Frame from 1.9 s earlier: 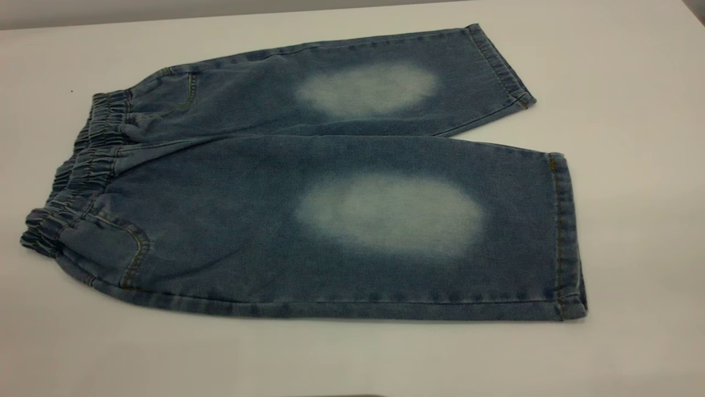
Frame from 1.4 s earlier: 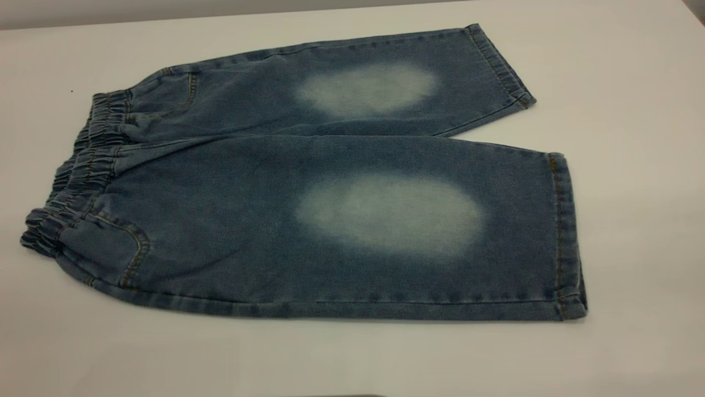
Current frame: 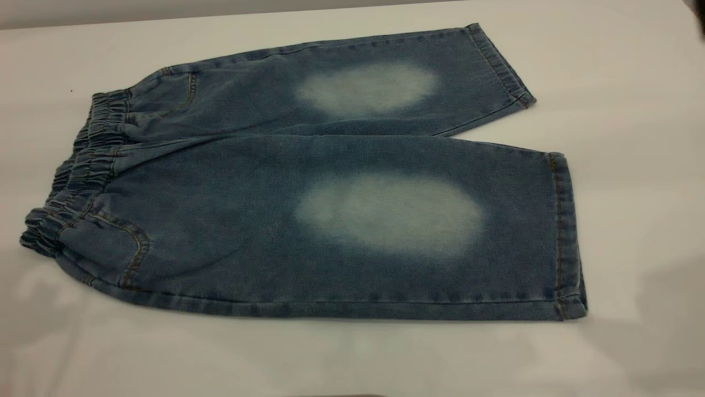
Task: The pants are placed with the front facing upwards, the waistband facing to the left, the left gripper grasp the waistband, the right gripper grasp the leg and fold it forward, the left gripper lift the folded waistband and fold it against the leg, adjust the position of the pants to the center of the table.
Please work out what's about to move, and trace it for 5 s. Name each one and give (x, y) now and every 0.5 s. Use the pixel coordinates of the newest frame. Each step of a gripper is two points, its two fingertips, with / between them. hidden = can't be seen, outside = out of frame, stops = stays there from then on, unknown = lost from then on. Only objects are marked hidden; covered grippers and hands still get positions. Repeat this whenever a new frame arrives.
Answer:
robot's left gripper: outside outside outside outside (0, 204)/(50, 179) (23, 220)/(71, 193) outside/(51, 199) (23, 246)/(72, 221) (49, 228)/(57, 224) (26, 150)/(33, 147) (38, 128)/(45, 125)
robot's right gripper: outside (624, 59)/(663, 82) (582, 177)/(634, 177) (561, 165)/(610, 166) (557, 158)/(606, 158) (556, 153)/(605, 154) (552, 147)/(601, 149) (550, 146)/(599, 149) (553, 161)/(603, 164) (576, 245)/(625, 246) (533, 315)/(581, 324)

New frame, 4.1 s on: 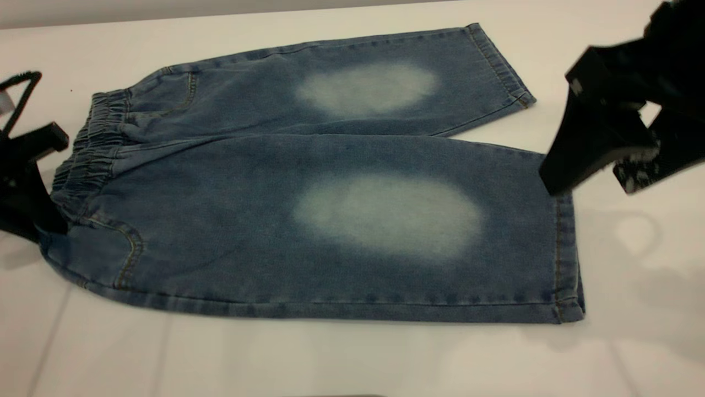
blue denim pants: (316, 184) (306, 182) (304, 182) (305, 182) (305, 182) (305, 181) (305, 180) (305, 178) (305, 174) (282, 184) (291, 162)
robot's left gripper: (50, 224)/(57, 220) (21, 137)/(28, 134) (43, 125)/(49, 121) (45, 123)/(52, 119) (45, 123)/(51, 119) (45, 123)/(51, 119) (45, 122)/(51, 119) (45, 122)/(51, 119) (44, 121)/(50, 118) (32, 145)/(39, 140) (30, 138)/(37, 133)
robot's right gripper: (559, 179)/(609, 182) (564, 245)/(614, 250) (519, 334)/(566, 344) (517, 331)/(559, 351) (511, 328)/(551, 350) (497, 298)/(535, 321) (492, 298)/(529, 322) (485, 286)/(508, 302) (502, 293)/(504, 295) (516, 241)/(518, 242) (521, 121)/(523, 123)

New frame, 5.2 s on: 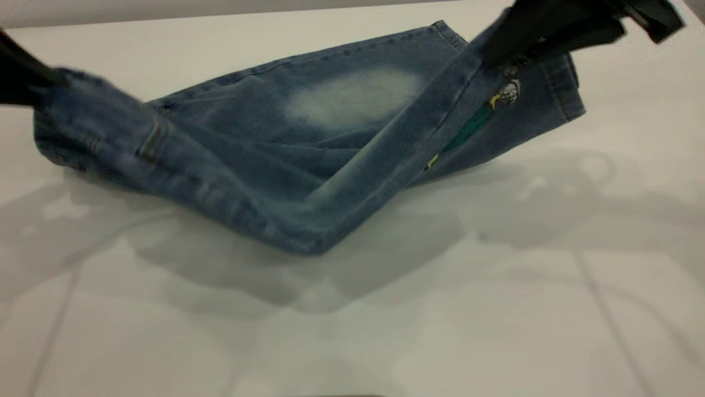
blue denim pants: (306, 141) (271, 107) (237, 88) (240, 102) (240, 105) (245, 106) stops
robot's left gripper: (43, 100)/(48, 93) (14, 50)/(17, 41) outside (12, 88)/(14, 80) (16, 94)/(21, 81) outside/(17, 52) outside/(22, 24) outside outside outside outside/(9, 128)
robot's right gripper: (499, 58)/(501, 59) (448, 27)/(449, 29) (446, 19)/(447, 21) (447, 27)/(448, 29) (446, 8)/(457, 22) outside/(438, 32) (404, 22)/(431, 57) (404, 24)/(431, 59) (399, 27)/(427, 60) (391, 30)/(419, 62) (391, 30)/(419, 62)

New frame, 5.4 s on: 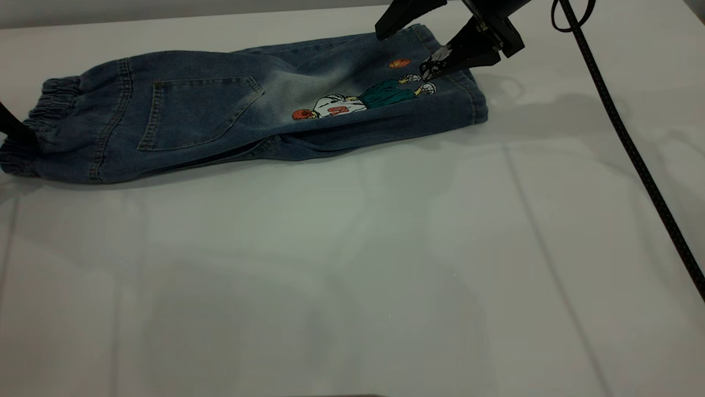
blue denim pants: (247, 106) (248, 104) (252, 103) (257, 99) (264, 95) (276, 94) (290, 96) (308, 99) (316, 102) (326, 104) (337, 106)
robot's left gripper: outside/(17, 138) (2, 168)/(35, 132) (15, 164)/(38, 134) (29, 143)/(32, 138) (11, 39)/(15, 34) outside outside outside outside outside outside
robot's right gripper: (391, 30)/(419, 61) (391, 30)/(419, 61) (391, 30)/(419, 61) (346, 33)/(376, 65) (238, 25)/(279, 44) (218, 110)/(256, 125) (264, 105)/(300, 112) (281, 133)/(318, 134) (351, 14)/(387, 11) outside outside

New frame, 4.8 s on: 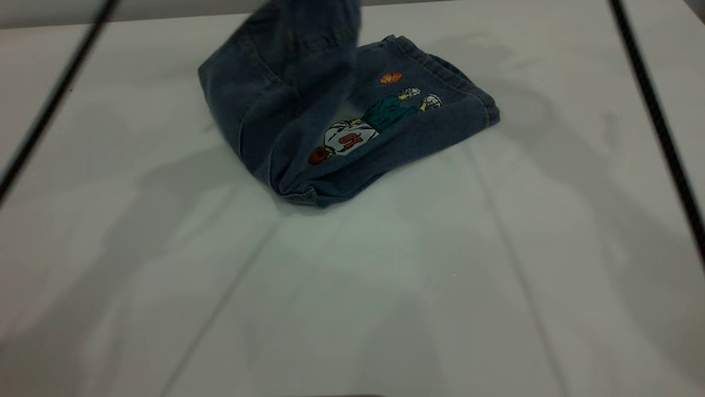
blue denim pants: (333, 105) (341, 107) (347, 109) (348, 109) (349, 110) (352, 111) (357, 113) stops
robot's left gripper: outside (364, 7)/(376, 3) outside outside outside outside outside outside outside outside outside
robot's right gripper: outside outside outside outside (358, 139)/(388, 118) (351, 142)/(389, 127) (341, 134)/(384, 135) (329, 129)/(367, 145) (277, 5)/(325, 14) outside outside

